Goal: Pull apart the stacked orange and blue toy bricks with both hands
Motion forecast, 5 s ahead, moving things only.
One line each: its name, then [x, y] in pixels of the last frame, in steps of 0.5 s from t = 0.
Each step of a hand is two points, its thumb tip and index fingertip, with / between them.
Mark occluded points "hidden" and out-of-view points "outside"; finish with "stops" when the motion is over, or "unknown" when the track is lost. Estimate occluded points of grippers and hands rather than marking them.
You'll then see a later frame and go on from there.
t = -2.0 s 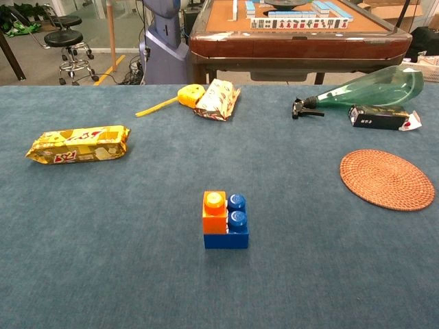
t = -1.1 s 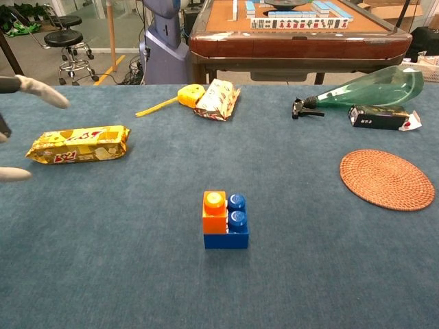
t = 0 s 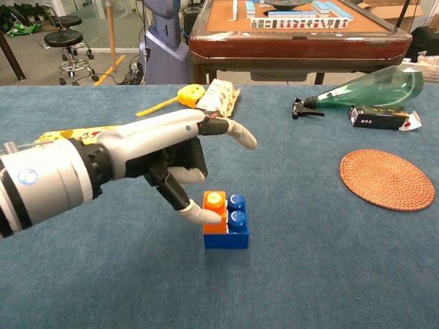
orange toy brick: [215, 212] [215, 212] [213, 211] [207, 206] stops
left robot hand: [221, 219]/[255, 147] [219, 230]/[252, 163] [211, 224]/[238, 161] [196, 218]/[220, 159] [193, 214]/[219, 165] [200, 208]/[218, 169] [204, 208]/[214, 177] [203, 210]/[211, 183] [204, 206]/[210, 185] stops

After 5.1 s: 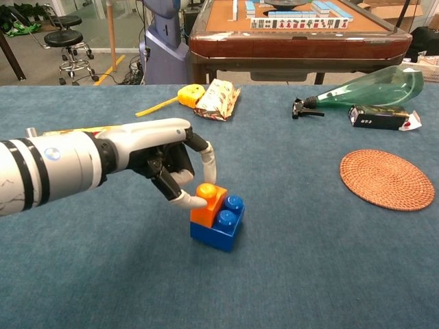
orange toy brick: [208, 204] [204, 169] [197, 123] [191, 86] [191, 76] [192, 74] [194, 74] [196, 75] [197, 77] [196, 75] [195, 70]
blue toy brick: [217, 221] [216, 187] [210, 141] [206, 107] [206, 98] [206, 97] [208, 97] [211, 100] [213, 104] [216, 111] [220, 124]
left robot hand: [206, 203]/[211, 185] [203, 165]/[204, 148] [198, 115]/[195, 100] [193, 75]/[187, 64] [194, 65]/[188, 55] [195, 63]/[189, 53] [198, 63]/[192, 52] [200, 63]/[193, 53] [199, 64]/[193, 55] [198, 63]/[191, 53] [196, 58]/[190, 47]
right robot hand: outside outside outside [341, 93]/[320, 36] [283, 101]/[273, 41] [257, 109]/[252, 61] [238, 115]/[232, 78] [227, 120]/[229, 89] [225, 122]/[231, 93] [230, 127]/[233, 99] [236, 139]/[236, 110]

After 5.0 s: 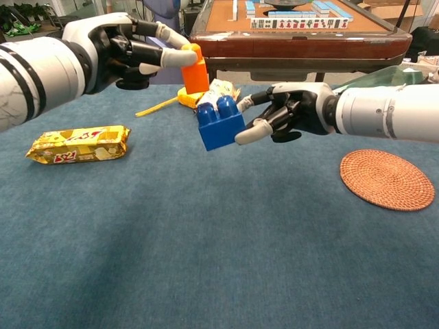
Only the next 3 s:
orange toy brick: [195, 70] [191, 107] [181, 198] [165, 239] stops
blue toy brick: [220, 124] [254, 143] [212, 159] [182, 159] stops
left robot hand: [196, 58]/[190, 47] [195, 98]/[190, 86] [198, 152]/[192, 99] [138, 154]/[143, 82] [71, 156]/[85, 82] outside outside
right robot hand: [236, 139]/[236, 110] [272, 156]/[265, 121] [298, 143]/[283, 80] [372, 104]/[355, 22] outside outside outside

